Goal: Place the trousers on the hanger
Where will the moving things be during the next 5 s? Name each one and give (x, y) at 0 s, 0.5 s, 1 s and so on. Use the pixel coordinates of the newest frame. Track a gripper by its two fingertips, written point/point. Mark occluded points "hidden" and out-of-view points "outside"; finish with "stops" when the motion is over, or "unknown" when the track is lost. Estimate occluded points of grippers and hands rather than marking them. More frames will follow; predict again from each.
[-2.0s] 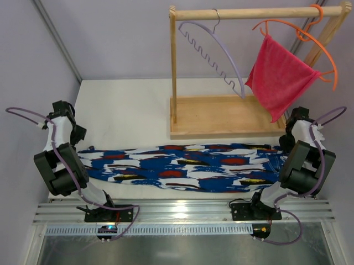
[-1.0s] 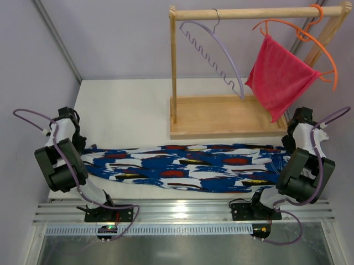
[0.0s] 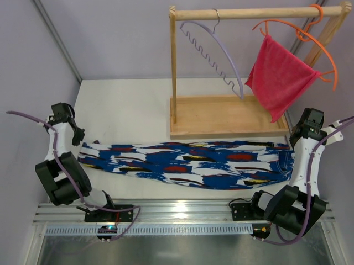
robot's left gripper: (79, 143)/(80, 141) (80, 145)/(84, 139) (82, 150)/(85, 144) (73, 143)/(77, 135) (82, 150)/(86, 140) (86, 148)/(86, 148) (78, 142)/(79, 139) (85, 153)/(88, 145) (86, 151)/(87, 149) (85, 149)/(85, 148) (78, 139)/(79, 138)

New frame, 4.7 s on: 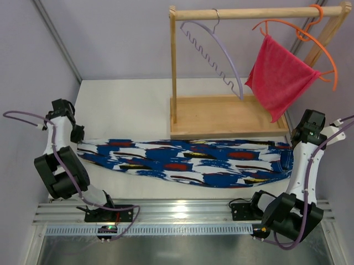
blue patterned trousers: (195, 162) (193, 159) (192, 157) (194, 159) (196, 159) (195, 157) (187, 148) (188, 151) (192, 157) (191, 157) (192, 160)
robot's left gripper: (81, 142)/(81, 142) (77, 137)/(77, 137) (74, 136)/(75, 135) (80, 137)/(80, 137) (87, 131)/(87, 131) (85, 127)/(85, 127) (76, 115)/(76, 115) (75, 119)/(75, 119) (89, 135)/(89, 134) (74, 125)/(74, 125) (69, 134)/(69, 134)
robot's right gripper: (301, 149)/(301, 149) (307, 149)/(307, 149) (312, 149)/(312, 149) (312, 149)/(312, 149) (312, 148)/(313, 148) (313, 148)/(313, 148) (320, 146)/(320, 146) (320, 151)/(320, 151) (305, 154)/(305, 154) (303, 155)/(303, 155) (307, 158)/(307, 158)

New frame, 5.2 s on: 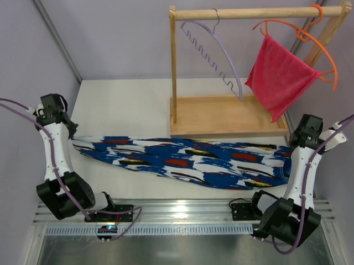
blue patterned trousers: (193, 162) (194, 161) (194, 160) (194, 160) (194, 160) (194, 160) (192, 160) (189, 161) (187, 162) (184, 163) (184, 163)
lilac hanger: (213, 55) (213, 55) (213, 55) (211, 56) (206, 56) (206, 55) (210, 57) (207, 56) (205, 56) (205, 55) (208, 57)
robot's left gripper: (70, 136)/(70, 136) (86, 129)/(87, 129) (74, 128)/(79, 122) (81, 145)/(86, 140) (81, 151)/(85, 147) (87, 150)/(88, 149) (82, 148)/(82, 148) (74, 145)/(79, 142) (95, 150)/(100, 146) (79, 158)/(84, 153) (98, 152)/(104, 146)
robot's right gripper: (307, 158)/(307, 158) (295, 152)/(295, 152) (270, 128)/(278, 134) (212, 133)/(221, 134) (199, 143)/(207, 142) (202, 143)/(211, 142) (203, 144)/(211, 143) (202, 145)/(210, 145) (197, 164)/(204, 164) (218, 156)/(227, 159) (259, 155)/(265, 162)

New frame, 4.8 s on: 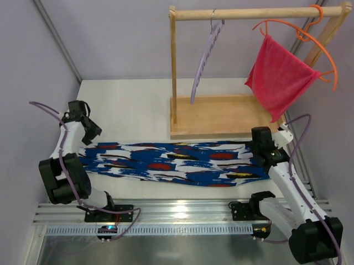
robot's left gripper: (92, 141)/(98, 135) (98, 152)/(104, 145) (98, 145)/(103, 138) (110, 144)/(113, 137) (111, 141)/(113, 134) (111, 140)/(113, 133) (113, 138)/(114, 131) (113, 137)/(115, 131) (112, 138)/(114, 131) (108, 141)/(110, 134) (100, 137)/(105, 129)
robot's right gripper: (254, 144)/(260, 151) (272, 164)/(276, 173) (284, 147)/(289, 157) (276, 143)/(280, 152) (280, 145)/(280, 145) (273, 140)/(277, 149) (267, 150)/(269, 157) (272, 152)/(272, 152) (271, 141)/(271, 141) (271, 131)/(276, 139) (277, 157)/(282, 170)

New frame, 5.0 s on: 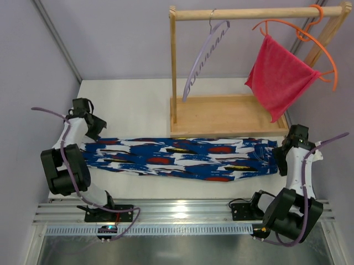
robot's left gripper: (100, 136)/(105, 128) (106, 141)/(111, 133) (105, 148)/(110, 141) (105, 148)/(110, 141) (104, 139)/(109, 131) (121, 143)/(127, 136) (115, 145)/(120, 138) (113, 145)/(118, 138) (104, 138)/(110, 131) (100, 148)/(107, 141) (86, 147)/(93, 137)
robot's right gripper: (276, 160)/(281, 174) (269, 161)/(273, 175) (280, 166)/(280, 167) (278, 181)/(279, 184) (240, 134)/(249, 140) (209, 177)/(211, 177) (208, 165)/(211, 165) (224, 165)/(226, 166) (212, 162)/(212, 162) (219, 177)/(219, 177) (221, 169)/(222, 170)

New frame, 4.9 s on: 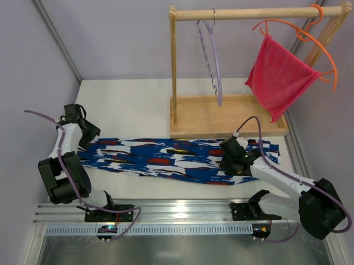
blue patterned trousers: (183, 160) (182, 160) (182, 160) (183, 160) (187, 160) (189, 160) (191, 160) stops
lilac hanger: (211, 58) (211, 57) (212, 57) (211, 57) (211, 57) (211, 57) (212, 57) (208, 57) (200, 56) (198, 55) (207, 57)
robot's left gripper: (91, 146)/(98, 136) (69, 167)/(74, 153) (70, 170)/(75, 156) (73, 161)/(73, 161) (92, 139)/(92, 139) (137, 165)/(147, 163) (139, 156)/(150, 154) (138, 162)/(148, 160) (121, 141)/(128, 136) (124, 146)/(130, 142) (124, 151)/(131, 147)
robot's right gripper: (221, 167)/(222, 167) (221, 164)/(222, 164) (220, 159)/(221, 159) (223, 158)/(224, 159) (223, 157)/(225, 158) (214, 157)/(224, 159) (198, 158)/(206, 160) (184, 156)/(192, 157) (153, 151)/(160, 150) (142, 155)/(149, 153) (147, 159)/(147, 159)

